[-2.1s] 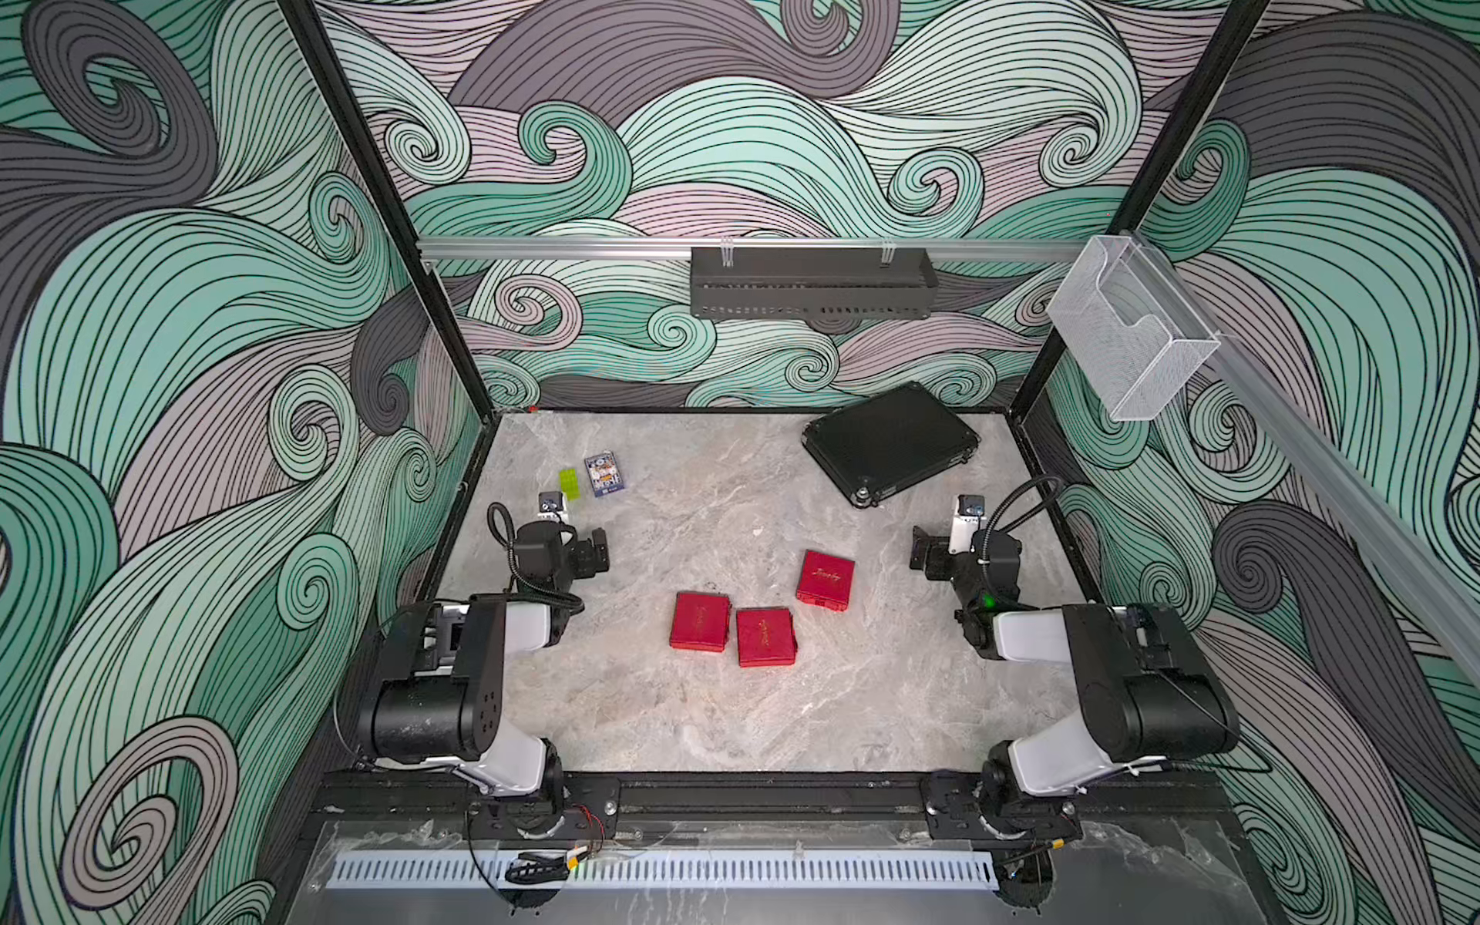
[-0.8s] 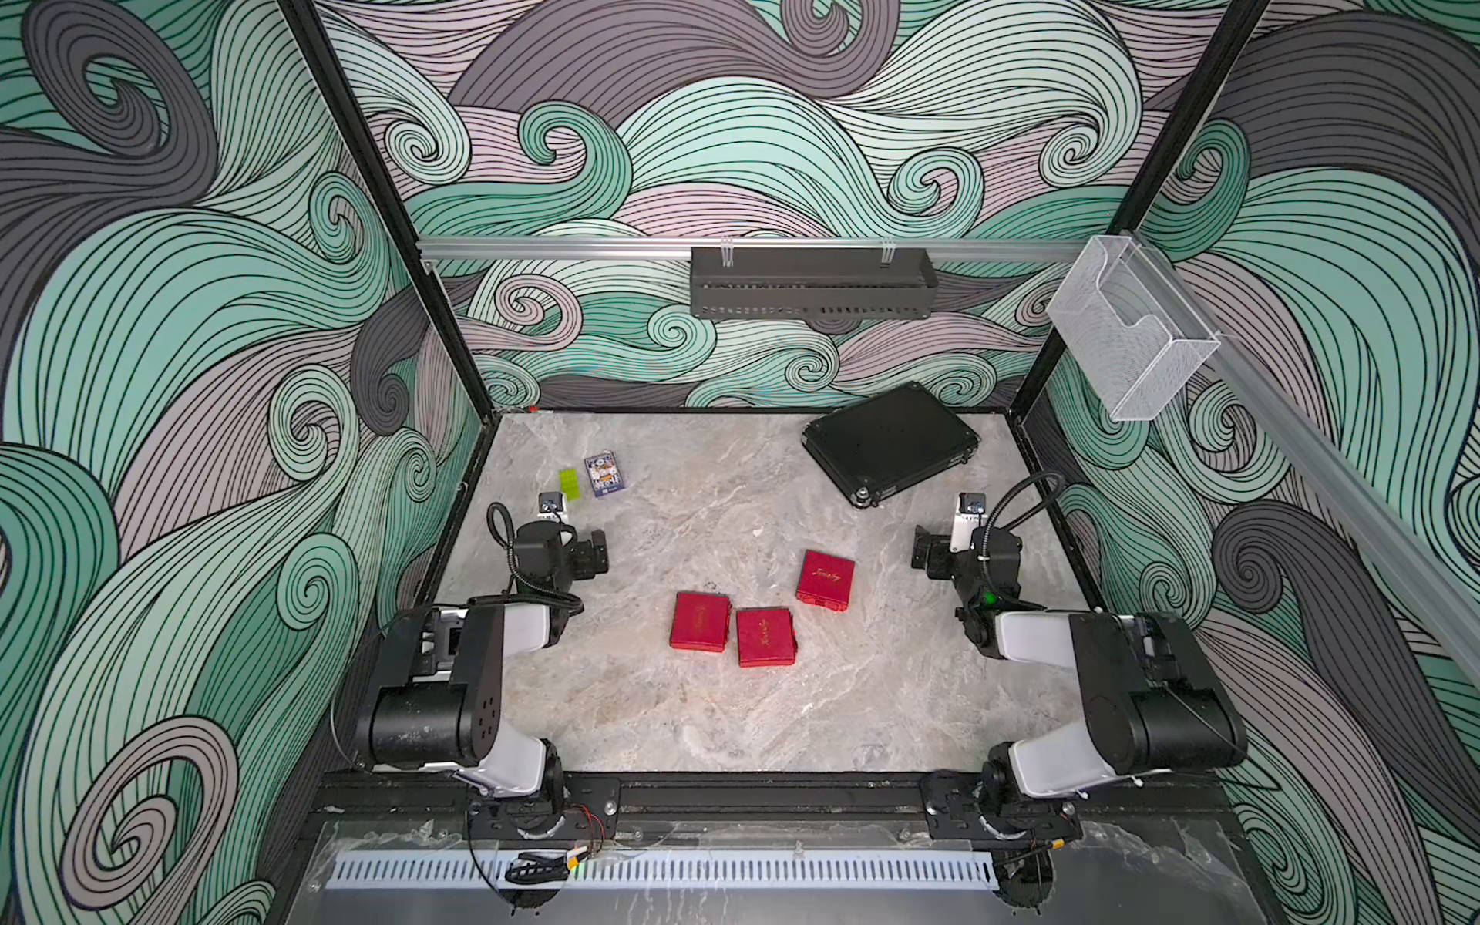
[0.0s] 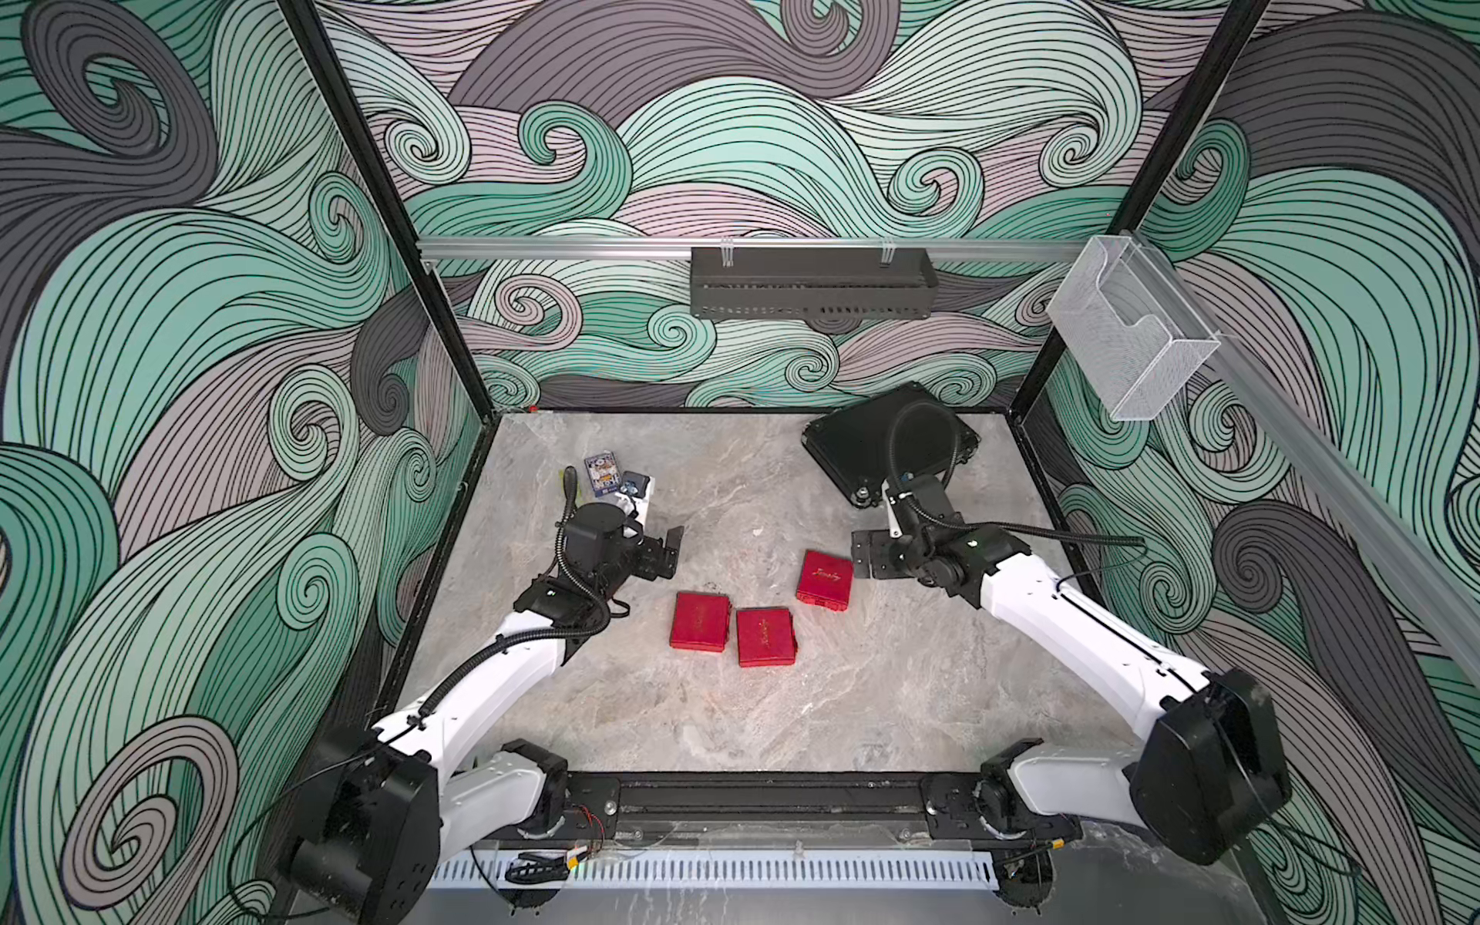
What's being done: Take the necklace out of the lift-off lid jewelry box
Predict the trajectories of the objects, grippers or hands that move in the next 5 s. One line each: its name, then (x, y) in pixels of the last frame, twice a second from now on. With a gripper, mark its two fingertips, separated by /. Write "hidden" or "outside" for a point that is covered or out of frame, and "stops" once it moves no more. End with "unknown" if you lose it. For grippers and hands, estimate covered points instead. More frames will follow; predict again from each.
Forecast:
robot's left gripper: (624, 513)/(679, 529) (629, 527)/(684, 545) (628, 528)/(684, 545) (628, 529)/(684, 545) (628, 529)/(684, 546) (629, 532)/(684, 548) (629, 532)/(685, 549) (630, 534)/(685, 550) (630, 536)/(686, 553) (631, 538)/(686, 554) (640, 543)/(694, 560)
robot's right gripper: (855, 549)/(913, 548) (821, 593)/(879, 590) (802, 581)/(858, 585) (799, 575)/(854, 581) (801, 573)/(855, 580) (804, 582)/(852, 572) (801, 586)/(851, 569) (805, 597)/(854, 577) stops

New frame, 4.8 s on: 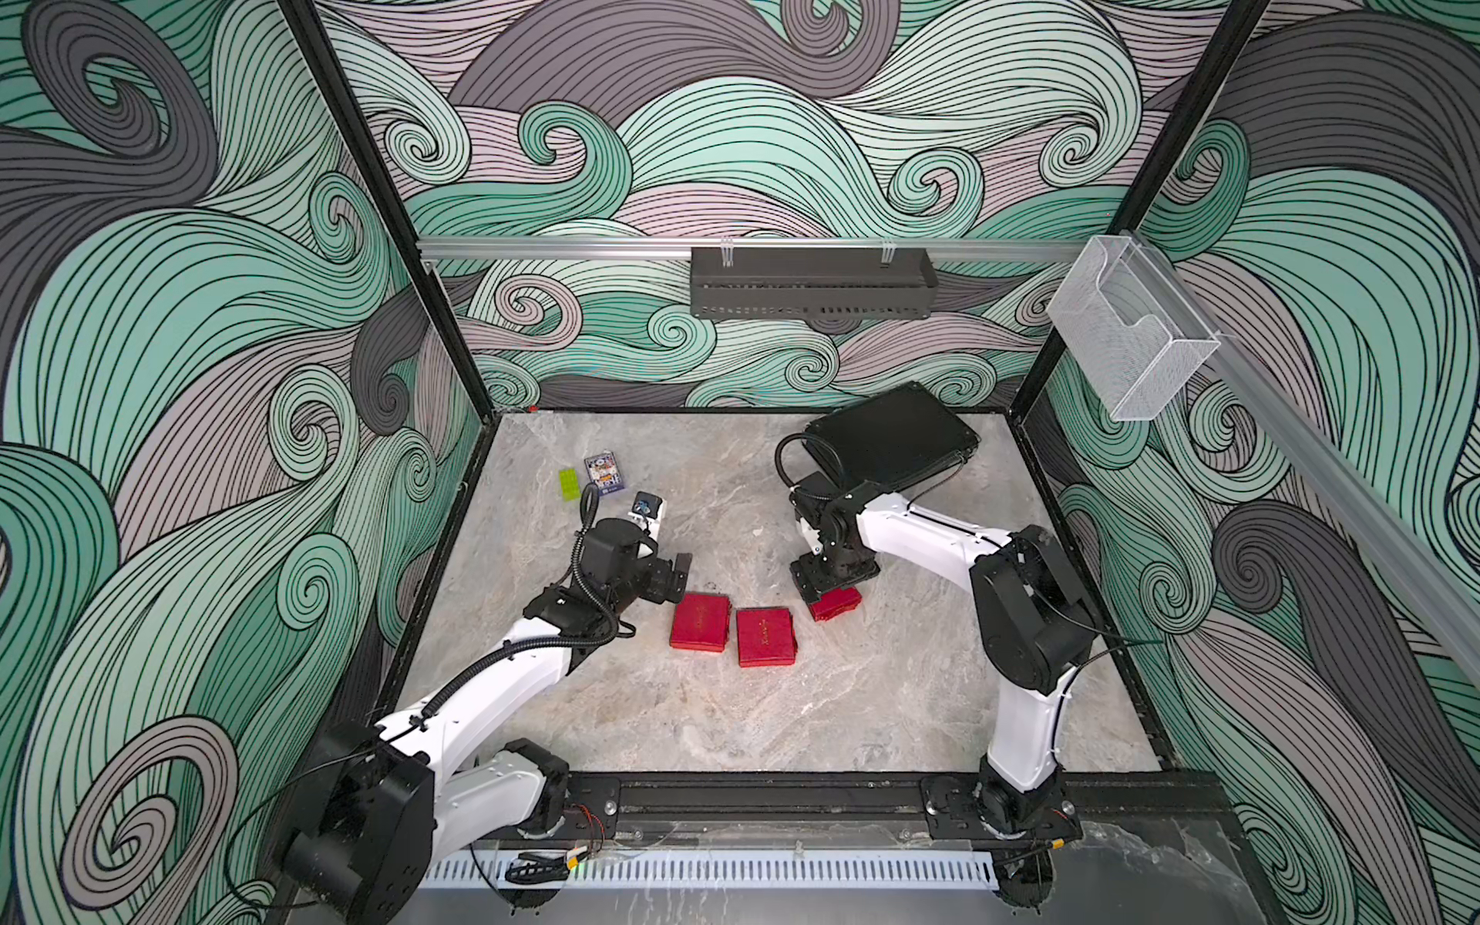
red jewelry box lid: (828, 587) (823, 580) (800, 548) (785, 553) (769, 563) (763, 554) (761, 550) (782, 542) (832, 538) (893, 597) (896, 589)
red jewelry box base: (828, 592) (821, 587) (791, 550) (776, 555) (760, 565) stops
robot's left gripper: (635, 541)/(689, 558) (660, 548)/(709, 564) (716, 537)/(745, 551) (730, 535)/(740, 558) (737, 540)/(743, 561) (743, 546)/(747, 566) stops
robot's right gripper: (808, 596)/(849, 579) (805, 587)/(844, 577) (793, 551)/(814, 544) (786, 559)/(791, 548) (772, 570)/(772, 552) (764, 558)/(763, 541) (762, 557)/(760, 541) (787, 549)/(783, 535) (823, 528)/(847, 527) (870, 591)/(915, 595) (875, 585)/(925, 588)

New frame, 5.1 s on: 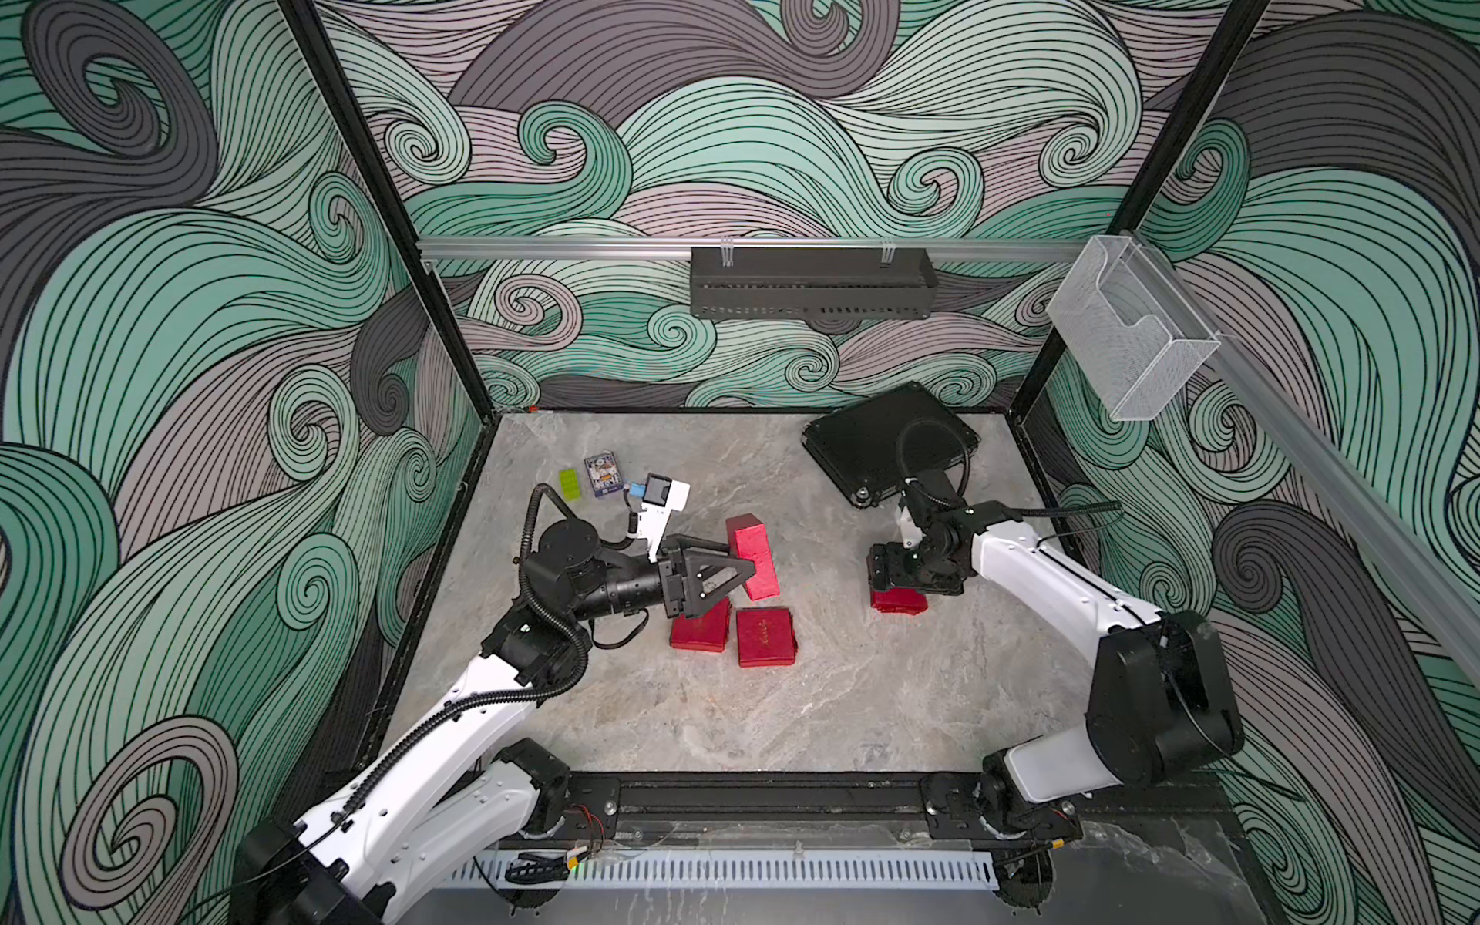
red jewelry box base: (754, 557) (754, 557) (761, 560) (765, 563) (763, 572) (758, 573) (763, 573) (765, 571) (768, 574) (769, 575) (784, 583)
robot's left gripper: (739, 553)/(752, 567) (739, 552)/(753, 567) (747, 555)/(758, 570) (756, 554)/(759, 576) (756, 561)/(755, 588) (754, 560)/(753, 591) (756, 562)/(756, 592) (758, 560)/(761, 588) (760, 562)/(761, 592) stops
robot's right gripper: (872, 581)/(923, 584) (862, 583)/(912, 587) (808, 558)/(817, 554) (788, 560)/(792, 553) (772, 566)/(775, 558) (789, 561)/(797, 550) (777, 567)/(783, 556) (788, 571)/(794, 559) (776, 567)/(779, 562) (778, 570)/(778, 569) (807, 574)/(807, 573)

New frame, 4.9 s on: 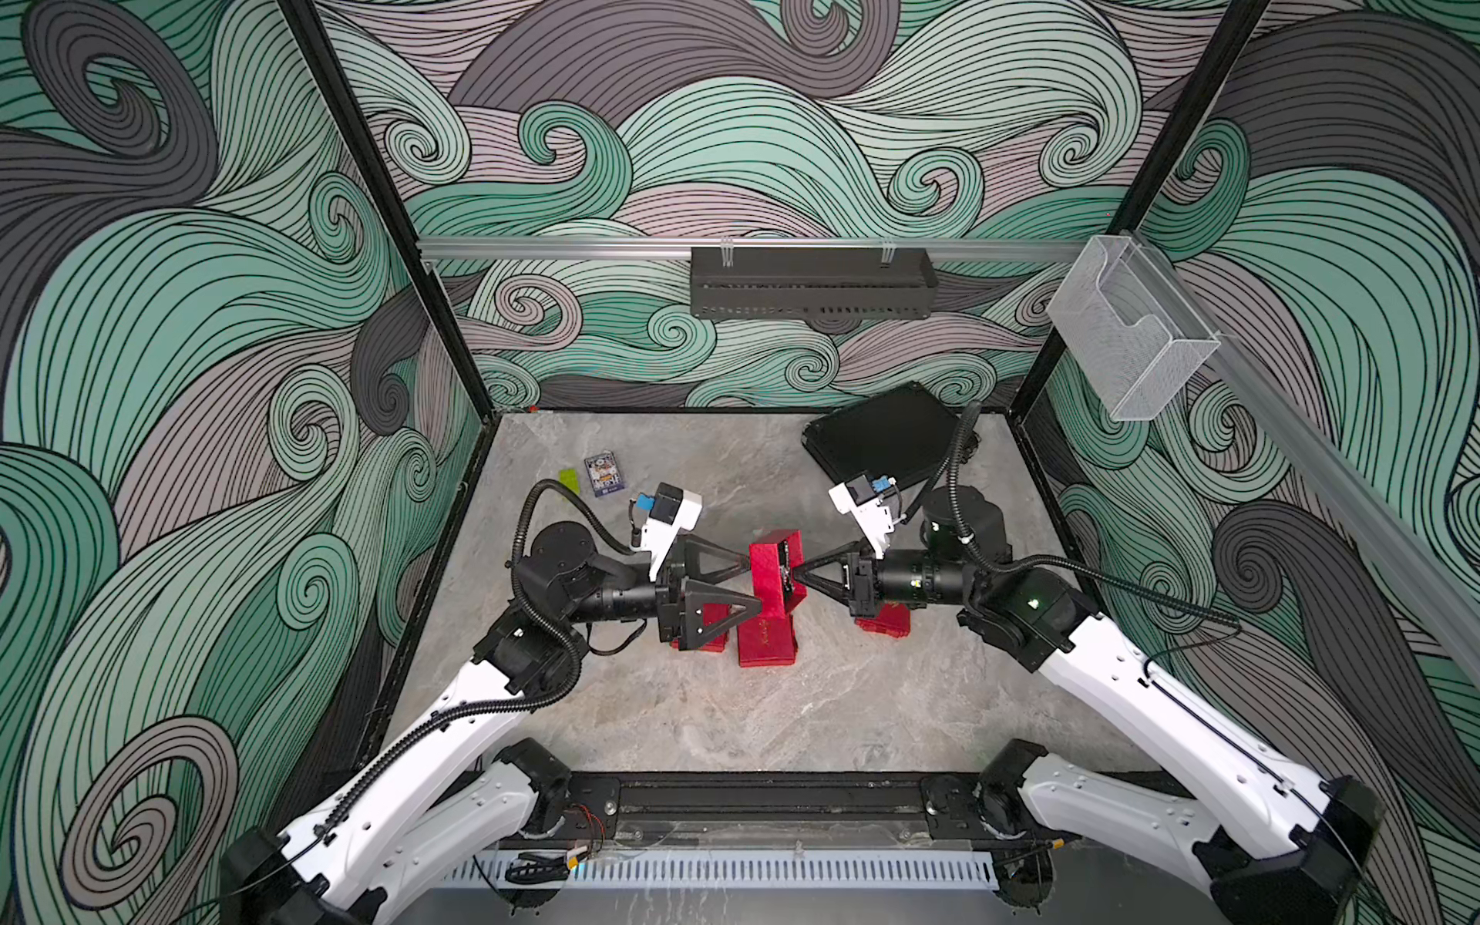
red jewelry box base: (775, 573) (823, 621) (845, 647) (846, 652) (848, 654) (850, 656) (844, 649) stops
black foam insert: (784, 571) (827, 621) (845, 646) (846, 650) (848, 651) (850, 652) (840, 635) (822, 611) (811, 591) stops
thin silver necklace: hidden (846, 641) (845, 645) (844, 647) hidden hidden hidden (816, 594) (811, 581) stops
robot's left gripper: (750, 563)/(758, 604) (715, 564)/(746, 590) (714, 577)/(748, 599) (717, 594)/(747, 611) (725, 606)/(753, 626) (724, 609)/(753, 629) (726, 609)/(754, 630) (746, 619)/(768, 640) (785, 616)/(800, 633) (793, 605)/(810, 617) (799, 608)/(806, 613)
robot's right gripper: (796, 571)/(796, 571) (859, 637)/(860, 637) (864, 657)/(875, 656) (850, 647)/(873, 643) (841, 661)/(871, 654) (844, 662)/(859, 658) (839, 644)/(842, 643) (823, 619)/(825, 619) (810, 592)/(813, 591) stops

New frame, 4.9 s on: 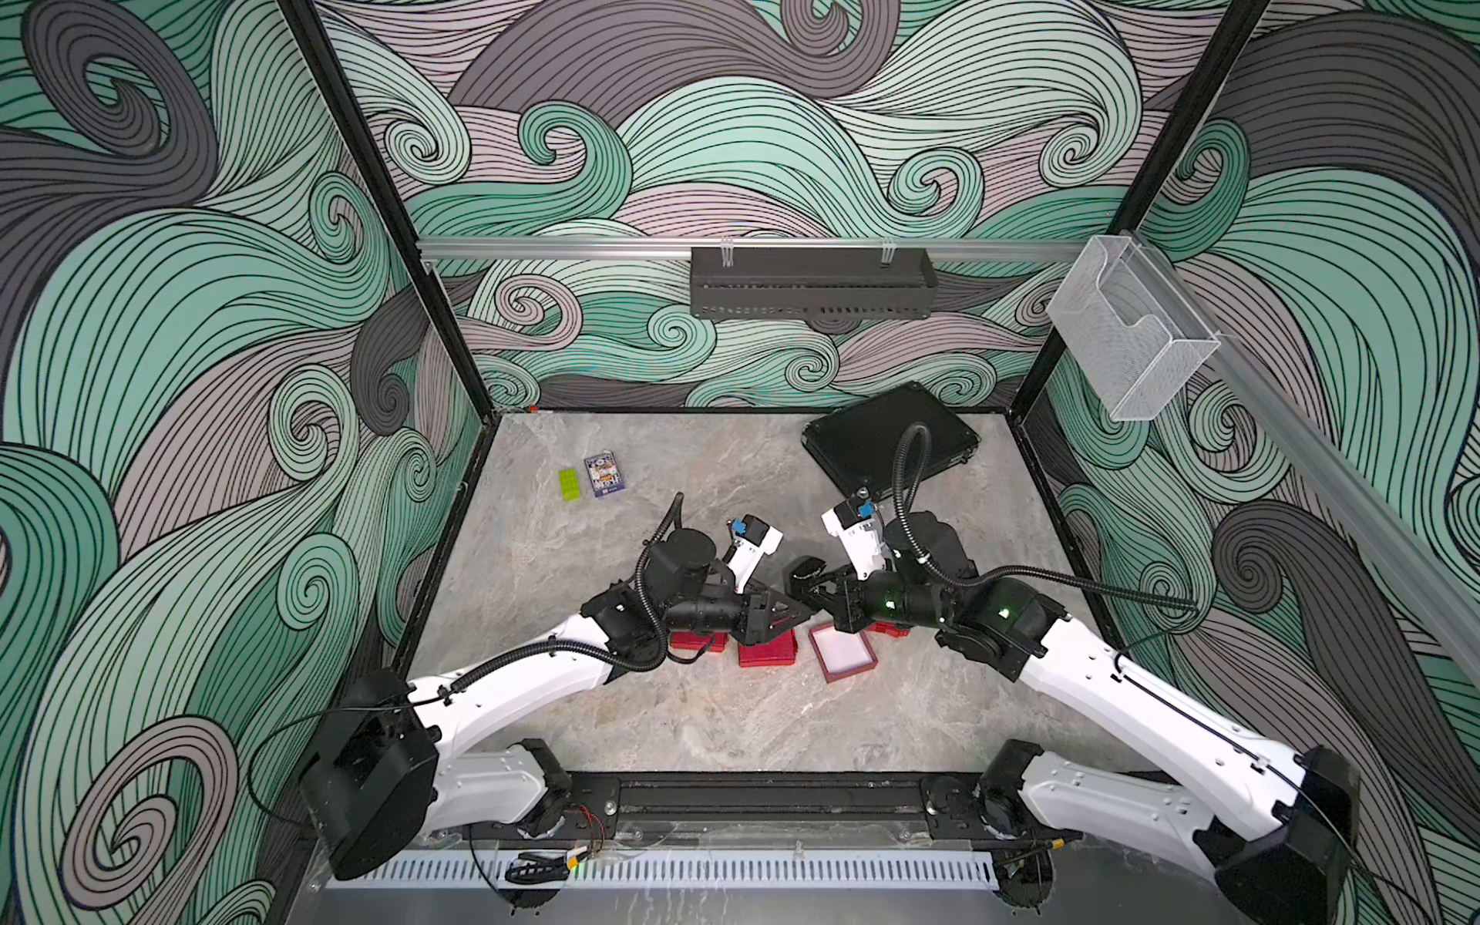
black foam insert: (807, 583) (807, 585) (802, 590) (797, 591) (792, 593) (789, 599) (786, 607) (789, 624) (794, 637) (790, 639) (759, 598)
thin silver necklace: (807, 573) (807, 576) (802, 581) (798, 582) (795, 583) (793, 580) (793, 567) (801, 542) (809, 526) (809, 517) (797, 529)
robot's left gripper: (798, 607)/(808, 613) (797, 611)/(799, 612) (787, 612)/(789, 613) (782, 614)/(784, 616) (777, 620)/(778, 621) (768, 625)/(770, 627) (766, 633)/(768, 635) (771, 655)/(772, 657) (776, 665)/(777, 668) (776, 679)/(777, 681) (747, 626)/(749, 628)
robot's right gripper: (804, 588)/(806, 587) (806, 590)/(809, 588) (805, 596)/(807, 595) (804, 604)/(808, 602) (805, 607)/(809, 605) (810, 599)/(811, 598) (817, 567)/(818, 566) (819, 530)/(820, 530) (825, 508)/(826, 507) (827, 480)/(828, 479) (807, 515)/(808, 515)

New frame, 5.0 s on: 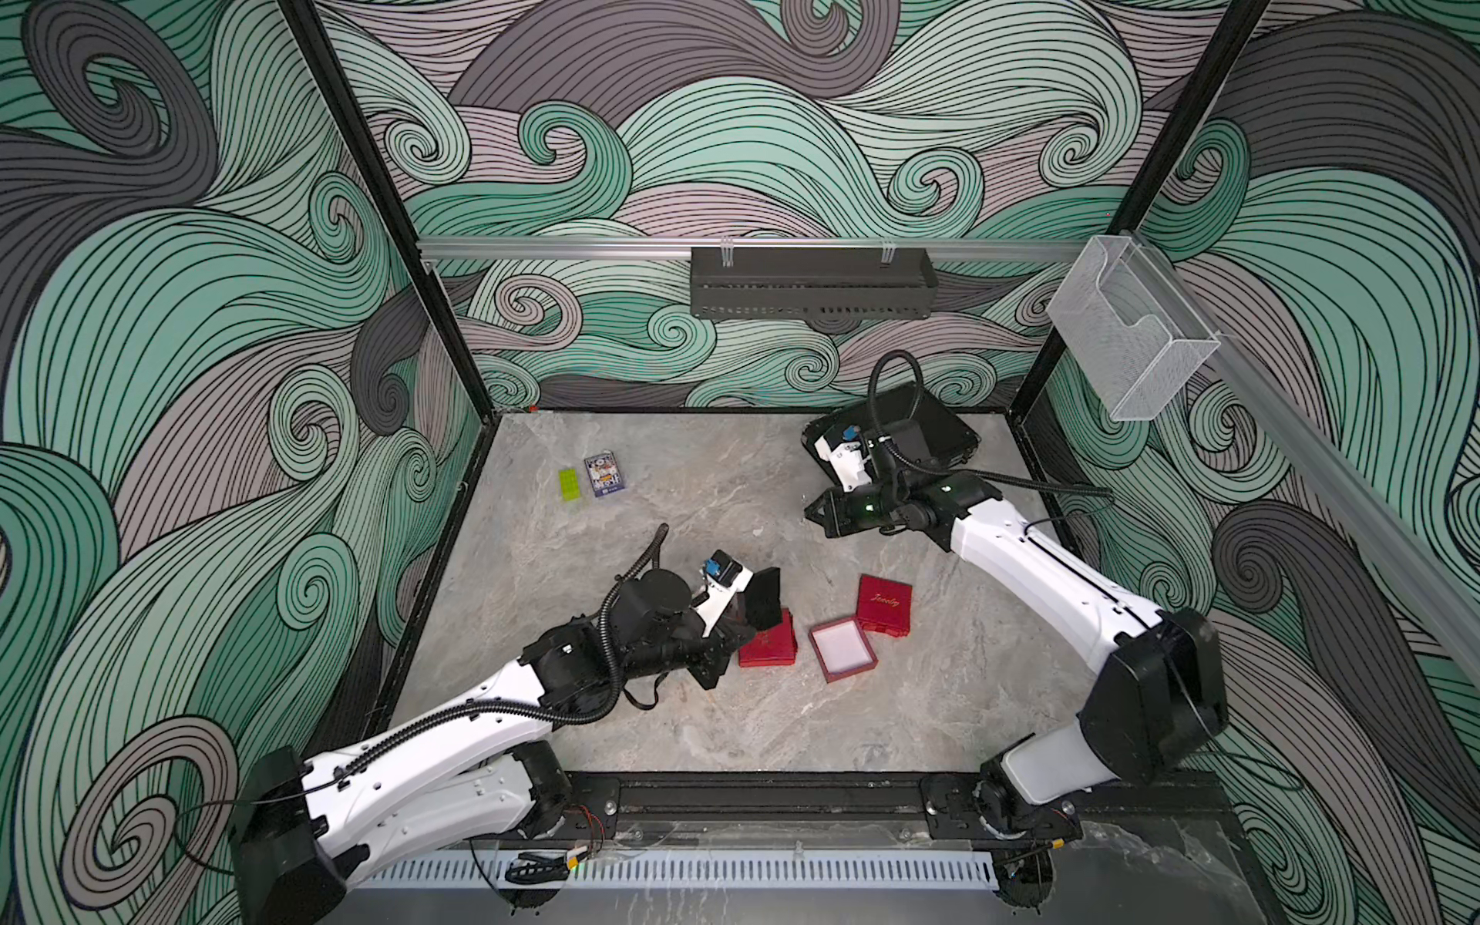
black foam insert: (761, 599) (735, 585) (708, 572) (708, 574) (722, 571) (747, 559) (761, 571) (781, 580) (821, 599) (845, 629) (843, 644)
robot's left gripper: (751, 631)/(753, 633) (708, 604)/(710, 605) (701, 602)/(704, 603) (705, 606)/(708, 607) (713, 608)/(716, 609) (734, 578)/(736, 579) (759, 606)/(760, 608) (757, 604)/(758, 606) (730, 592)/(748, 605) (723, 605)/(742, 618) (727, 618)/(745, 632)
robot's right gripper: (808, 512)/(809, 512) (771, 522)/(772, 522) (763, 495)/(764, 495) (822, 545)/(823, 545) (829, 549)/(854, 547) (798, 554)/(819, 554) (773, 565)/(781, 560) (793, 571)/(793, 571) (842, 587)/(843, 587) (859, 625)/(860, 625) (855, 634)/(856, 634)

